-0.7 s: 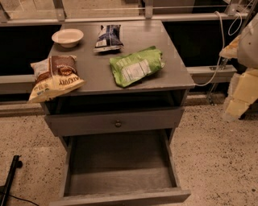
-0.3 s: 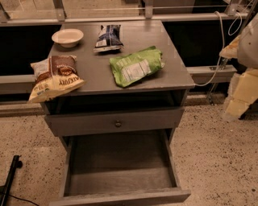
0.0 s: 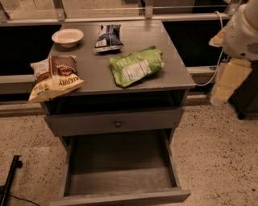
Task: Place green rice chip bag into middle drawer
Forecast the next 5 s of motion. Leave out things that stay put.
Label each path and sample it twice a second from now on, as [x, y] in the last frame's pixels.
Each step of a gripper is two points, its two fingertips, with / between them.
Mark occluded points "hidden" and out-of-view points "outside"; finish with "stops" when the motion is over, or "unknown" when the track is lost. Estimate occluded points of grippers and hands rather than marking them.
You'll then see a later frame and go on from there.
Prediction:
green rice chip bag: [137, 66] [137, 66] [137, 66] [137, 66] [136, 67] [136, 68] [134, 68] [139, 66] [143, 65] [148, 64] [161, 84]
robot gripper: [210, 43]/[215, 104] [180, 39]/[191, 84] [164, 35]/[178, 75] [155, 32]/[170, 72] [148, 42]/[160, 73] [142, 59]/[150, 77] [140, 67]/[146, 79] [141, 61]/[145, 71] [144, 58]/[147, 65] [151, 56]/[154, 62] [163, 75]/[166, 82]

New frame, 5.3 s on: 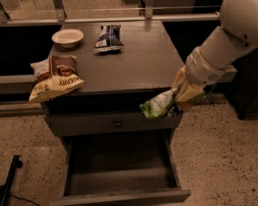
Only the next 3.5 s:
green rice chip bag: [171, 103] [167, 111] [158, 125] [149, 142] [146, 158] [138, 160] [130, 163] [124, 164]
robot gripper: [171, 95]/[175, 102] [167, 102]/[171, 108] [158, 117]/[161, 124] [149, 136]/[151, 142] [147, 153]/[149, 158] [142, 149]/[143, 163] [136, 144]/[137, 169] [133, 141]/[133, 172]

